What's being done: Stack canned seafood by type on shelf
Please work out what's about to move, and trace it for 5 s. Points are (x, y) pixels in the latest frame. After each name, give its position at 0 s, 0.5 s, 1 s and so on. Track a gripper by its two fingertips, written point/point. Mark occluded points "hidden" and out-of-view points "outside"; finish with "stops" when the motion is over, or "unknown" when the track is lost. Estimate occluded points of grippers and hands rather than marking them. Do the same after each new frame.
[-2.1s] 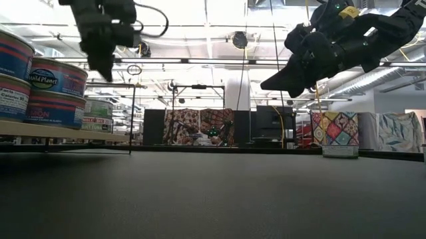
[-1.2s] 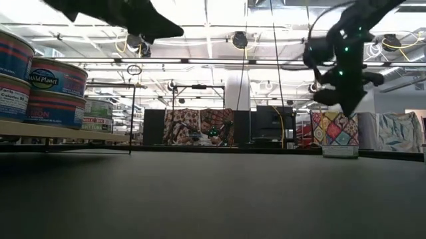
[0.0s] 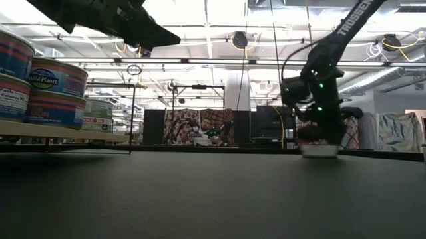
white and green seafood can: (319, 151) (274, 151) (267, 151) (266, 151) (266, 151) (266, 151) (259, 150) (247, 150) stops
green light tuna can: (425, 157) (425, 157) (425, 157) (425, 157) (414, 157) (356, 156) (284, 153) (268, 151) stops
left gripper: (180, 40)/(180, 42) (180, 40)/(180, 42) (180, 40)/(180, 43) (180, 41)/(180, 44) (180, 41)/(180, 43) (181, 38)/(181, 41) (183, 31)/(183, 34) (201, 34)/(200, 36) (235, 73)/(231, 74) (250, 112)/(242, 114) (252, 124)/(244, 125)
right gripper: (337, 147)/(334, 147) (296, 150)/(294, 149) (346, 92)/(342, 91) outside outside (379, 141)/(377, 141) (298, 143)/(296, 143) (282, 131)/(281, 131) (291, 121)/(290, 122) (299, 135)/(298, 135) (293, 142)/(292, 142)

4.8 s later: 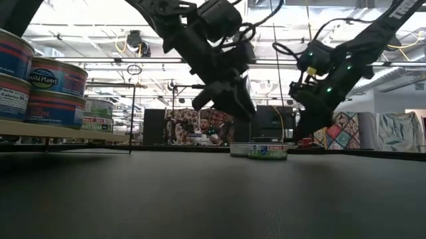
green light tuna can: (268, 151) (264, 151) (261, 151) (255, 149) (235, 124) (185, 92) (114, 88) hidden hidden hidden hidden
left gripper: (253, 119)/(244, 121) (251, 131)/(245, 131) (250, 142)/(246, 140) (247, 145)/(245, 142) (228, 117)/(227, 117) (178, 83)/(179, 84) (109, 77)/(111, 80) (91, 83)/(94, 86) (73, 90)/(76, 92) (58, 95)/(62, 97) (57, 94)/(61, 97)
right gripper: (296, 141)/(295, 141) (289, 142)/(288, 142) (282, 144)/(281, 143) (280, 138)/(278, 138) (283, 130)/(281, 130) (284, 126)/(283, 126) (282, 122)/(280, 122) stops

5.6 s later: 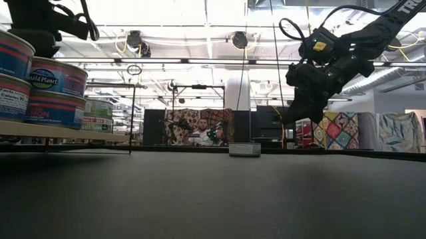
left gripper: (55, 94)/(59, 96) (55, 92)/(61, 96) (58, 78)/(63, 80) (63, 86)/(66, 88) (62, 90)/(66, 92) (68, 86)/(71, 88) (118, 57)/(119, 57) (216, 60)/(215, 61) (234, 120)/(234, 120) (235, 142)/(238, 138) (236, 153)/(239, 146)
right gripper: (280, 121)/(279, 121) (280, 121)/(279, 121) (280, 121)/(279, 121) (280, 121)/(279, 121) (280, 121)/(279, 121) (280, 121)/(279, 121) (280, 122)/(279, 122) (282, 123)/(281, 123) (289, 128)/(287, 128) stops

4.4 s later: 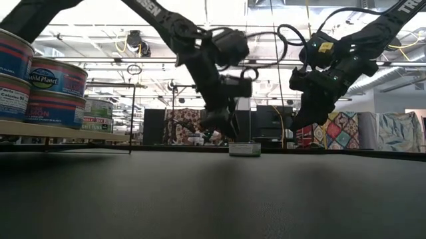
white and green seafood can: (245, 150) (245, 150) (244, 149) (240, 147) (238, 122) (212, 91) (164, 73) (120, 73) (99, 82) (89, 91) (94, 94)
left gripper: (235, 139)/(238, 137) (236, 151)/(239, 145) (236, 148)/(238, 145) (236, 147)/(238, 143) (234, 120)/(234, 118) (207, 86)/(208, 86) (161, 66)/(163, 67) (118, 64)/(122, 67) (96, 73)/(100, 75) (84, 82)/(89, 85) (89, 86)/(93, 87)
right gripper: (290, 129)/(289, 129) (290, 129)/(289, 129) (290, 129)/(289, 129) (290, 129)/(289, 129) (290, 129)/(289, 129) (290, 129)/(289, 129) (290, 129)/(289, 129) (289, 129)/(288, 129) (285, 126)/(284, 126) (280, 121)/(279, 121) (280, 121)/(279, 121)

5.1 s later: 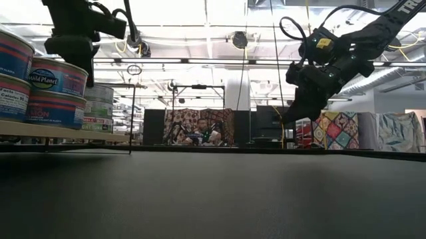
left gripper: (90, 87)/(94, 88) (94, 73)/(99, 73) (102, 59)/(107, 57) (126, 41)/(129, 42) (150, 23)/(150, 26) (122, 13)/(123, 19) (123, 24)/(124, 29) (124, 32)/(125, 38) (124, 37)/(125, 42) (124, 39)/(125, 44) (124, 41)/(126, 46)
right gripper: (280, 121)/(279, 121) (280, 121)/(279, 121) (279, 115)/(278, 115) (276, 83)/(275, 84) (272, 50)/(271, 53) (300, 46)/(300, 48) (307, 55)/(306, 57) (310, 68)/(310, 70) (312, 80)/(311, 82) (314, 90)/(313, 92) (316, 100)/(315, 102)

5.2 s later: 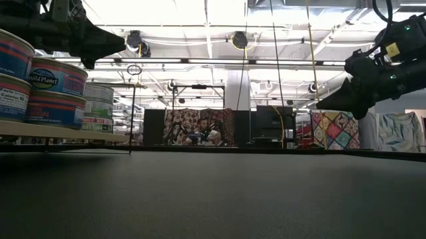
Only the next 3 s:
right gripper: (317, 104)/(315, 106) (320, 112)/(319, 114) stops

